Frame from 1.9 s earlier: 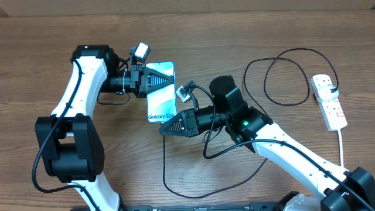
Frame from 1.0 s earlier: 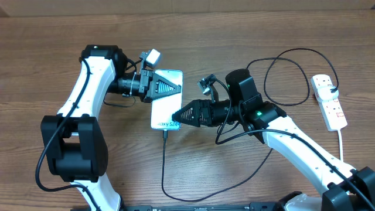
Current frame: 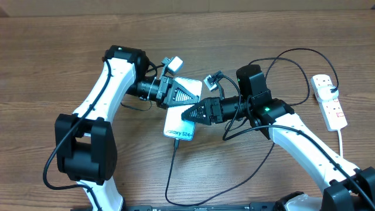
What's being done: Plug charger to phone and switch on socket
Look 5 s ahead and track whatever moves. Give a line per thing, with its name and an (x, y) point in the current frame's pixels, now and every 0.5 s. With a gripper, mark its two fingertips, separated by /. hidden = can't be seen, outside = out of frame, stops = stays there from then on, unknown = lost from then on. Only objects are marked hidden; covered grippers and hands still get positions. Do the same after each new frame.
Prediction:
Galaxy smartphone: (183, 108) (185, 107) (186, 105) (187, 104) (192, 106) (202, 113) (202, 116) (198, 115) (189, 118) (187, 117) (189, 114)
robot's left gripper: (197, 100)/(197, 100) (200, 98)/(200, 98) (200, 96)/(200, 96) (200, 98)/(201, 95) (195, 101)/(201, 98) (179, 105)/(194, 103) (140, 101)/(167, 100) (134, 99)/(162, 100) stops
robot's right gripper: (184, 116)/(191, 115) (185, 115)/(188, 114) (186, 113)/(186, 113) (187, 111)/(187, 111) (190, 112)/(190, 112) (201, 119)/(201, 119) (201, 122)/(201, 122) (198, 121)/(198, 121) (190, 125)/(190, 125) (188, 123)/(188, 123) (190, 118)/(190, 118)

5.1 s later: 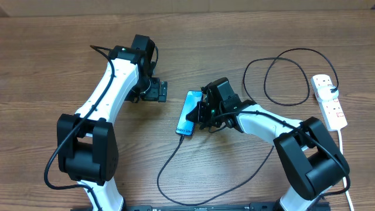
robot's right gripper: (190, 118)/(191, 118) (187, 116)/(193, 118) (181, 112)/(195, 117) (179, 110)/(196, 115) (178, 108)/(197, 114) (178, 108)/(197, 114) (178, 108)/(198, 114) (182, 106)/(202, 113) (189, 108)/(210, 115) stops

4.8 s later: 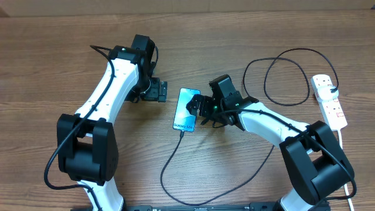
robot's right gripper: (190, 107)/(212, 114) (198, 111)/(210, 115) (203, 114)/(206, 115) (205, 115)/(205, 115) (218, 111)/(218, 111) (278, 74)/(278, 74) (347, 82)/(347, 82) (349, 83)/(368, 108) (351, 90)/(371, 115) (356, 89)/outside (351, 96)/(372, 119)

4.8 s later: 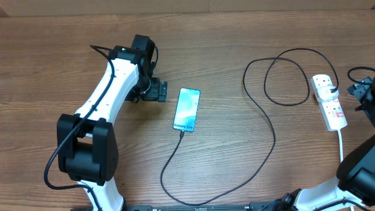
robot's right gripper: (357, 96)/outside (344, 100)/(364, 121) (340, 100)/(360, 121) (338, 100)/(359, 121) (339, 100)/(359, 120) (341, 100)/(359, 122) (343, 95)/(359, 117) (340, 100)/(357, 122) (339, 100)/(356, 122) stops

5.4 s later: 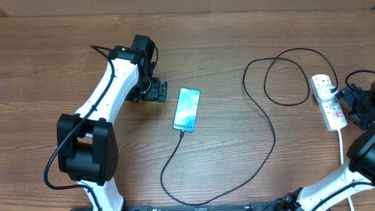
robot's right gripper: (337, 100)/(354, 122) (335, 101)/(353, 122) (332, 102)/(350, 124) (332, 102)/(350, 124) (337, 98)/(355, 121) (338, 98)/(355, 121) (334, 101)/(351, 123) (331, 104)/(348, 123) (334, 100)/(348, 116) (332, 109)/(332, 109) (314, 116)/(314, 116)

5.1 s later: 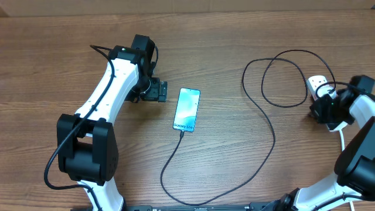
robot's right gripper: (311, 114)/(311, 114) (313, 108)/(314, 109) (313, 107)/(315, 109) (314, 116)/(314, 116) (297, 88)/(303, 92) (283, 84)/(306, 94) stops

